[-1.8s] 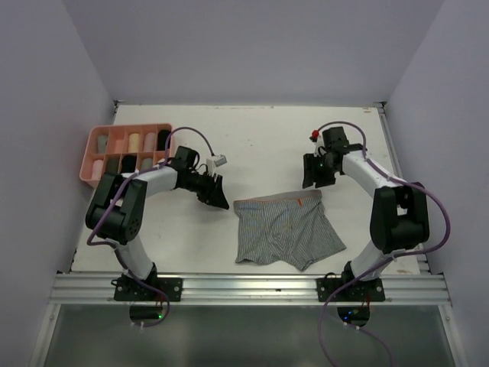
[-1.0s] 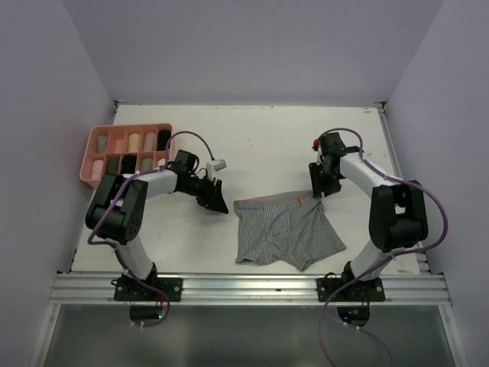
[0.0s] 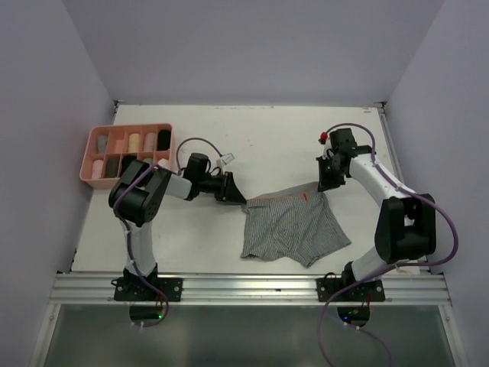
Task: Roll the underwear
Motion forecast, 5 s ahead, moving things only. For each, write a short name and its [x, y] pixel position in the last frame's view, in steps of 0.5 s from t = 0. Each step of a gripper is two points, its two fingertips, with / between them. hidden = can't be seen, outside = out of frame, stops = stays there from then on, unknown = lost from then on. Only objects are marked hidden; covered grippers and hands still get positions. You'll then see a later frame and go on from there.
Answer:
grey striped underwear: [292, 226] [284, 191] [273, 180] [260, 187] [251, 190] [247, 188] [248, 190] [256, 191] stops
robot's left gripper: [244, 201]/[246, 201] [241, 185]/[241, 185] [218, 138]/[218, 138] [210, 159]/[210, 159] [209, 132]/[221, 137] [208, 171]/[215, 175] [218, 183]/[223, 185] [229, 152]/[239, 162] [226, 180]/[233, 186] [227, 176]/[235, 184] [222, 135]/[232, 143]
robot's right gripper: [320, 189]/[321, 189] [320, 181]/[321, 181] [325, 149]/[326, 149] [315, 160]/[315, 160] [307, 143]/[313, 145] [276, 182]/[277, 182] [278, 214]/[278, 214] [265, 180]/[268, 181] [281, 205]/[282, 205] [274, 226]/[276, 226] [281, 147]/[286, 148]

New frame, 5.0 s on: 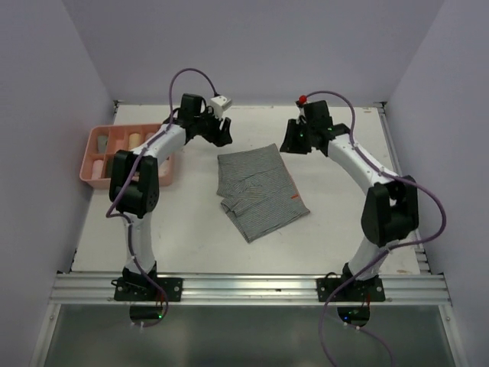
grey striped underwear: [259, 192] [259, 192] [260, 195] [258, 211] [258, 211] [258, 211] [258, 211] [258, 209] [261, 189] [261, 190] [261, 201]
robot's left gripper: [222, 134]/[232, 142] [222, 147]/[231, 153] [230, 148]/[234, 151] [233, 149]/[239, 154] [235, 156]/[240, 162] [236, 160]/[240, 164] [237, 161]/[240, 164] [239, 161]/[239, 161] [239, 143]/[239, 143] [232, 151]/[232, 151] [227, 210]/[227, 210]
robot's right gripper: [281, 150]/[286, 151] [272, 140]/[279, 141] [284, 157]/[284, 157] [289, 163]/[295, 164] [286, 167]/[293, 167] [293, 169]/[299, 170] [289, 172]/[294, 173] [291, 173]/[291, 173] [296, 146]/[296, 146] [297, 156]/[297, 156] [298, 193]/[298, 193]

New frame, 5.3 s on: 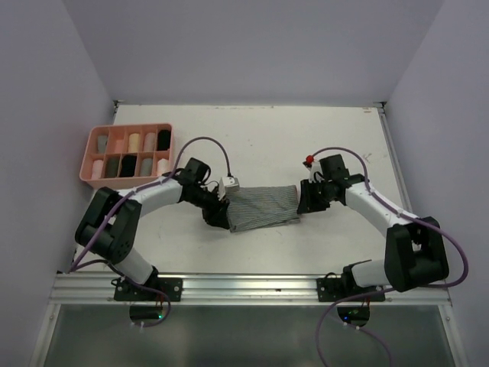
robot's left gripper: [228, 220]/[230, 227] [232, 189]/[235, 200] [232, 199]/[234, 213] [235, 209]/[237, 228] [238, 216]/[238, 234] [237, 217]/[237, 234] [237, 217]/[237, 233] [235, 222]/[235, 236] [239, 225]/[240, 238] stops
robot's right gripper: [298, 211]/[303, 211] [297, 194]/[302, 195] [296, 210]/[308, 214] [296, 221]/[308, 228] [298, 204]/[309, 194] [294, 219]/[300, 207] [299, 222]/[300, 221] [302, 220]/[302, 220] [300, 216]/[300, 216] [299, 217]/[300, 216] [298, 221]/[304, 209]

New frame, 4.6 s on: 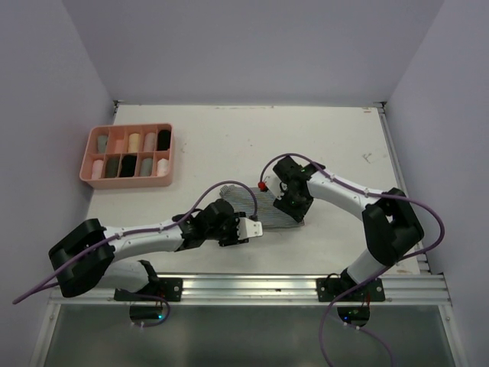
robot's left gripper: [240, 226]/[241, 237] [240, 226]/[241, 237] [240, 225]/[242, 238] [239, 228]/[240, 244] [236, 226]/[237, 243] [235, 224]/[236, 241] [231, 223]/[232, 240] [238, 225]/[237, 239] [243, 232]/[242, 238] [243, 231]/[243, 231] [241, 173]/[241, 173]
robot's right gripper: [298, 220]/[301, 213] [298, 227]/[303, 215] [300, 227]/[300, 227] [295, 218]/[304, 210] [299, 228]/[310, 232] [295, 221]/[302, 231] [298, 218]/[298, 219] [298, 218]/[298, 218] [298, 216]/[298, 217] [298, 206]/[298, 207] [294, 177]/[295, 178]

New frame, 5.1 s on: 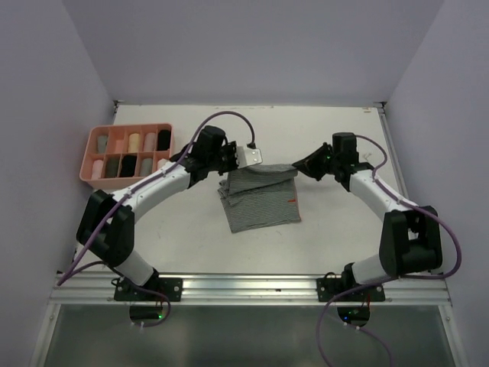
grey striped underwear: [261, 196] [259, 191] [260, 199] [262, 203] [263, 209] [265, 218] [265, 218] [259, 216] [255, 215] stops
robot's left gripper: [238, 160]/[238, 160] [234, 146]/[234, 146] [232, 182]/[232, 182] [233, 209]/[233, 209] [233, 218]/[233, 218] [237, 235]/[237, 236] [244, 220]/[244, 232] [257, 210]/[258, 213] [267, 191]/[270, 196] [276, 193]/[280, 199] [278, 193]/[282, 199]
robot's right gripper: [295, 165]/[295, 165] [290, 154]/[290, 155] [292, 178]/[293, 179] [294, 200]/[294, 201] [295, 206]/[296, 206] [296, 218]/[298, 220] [300, 193]/[301, 193] [303, 229]/[303, 229] [298, 208]/[298, 208] [299, 208]/[299, 209] [297, 200]/[297, 200]

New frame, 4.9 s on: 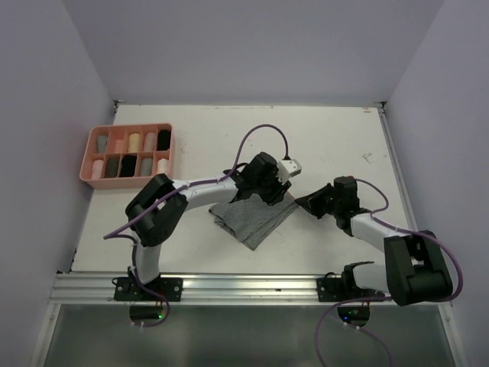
robot's left gripper: [278, 193]/[282, 199] [279, 193]/[285, 201] [287, 199]/[293, 208] [286, 202]/[288, 205] [287, 204]/[287, 204] [287, 202]/[287, 202] [296, 198]/[296, 198] [292, 208]/[292, 208] [293, 207]/[293, 207] [292, 207]/[293, 207] [271, 206]/[274, 213]

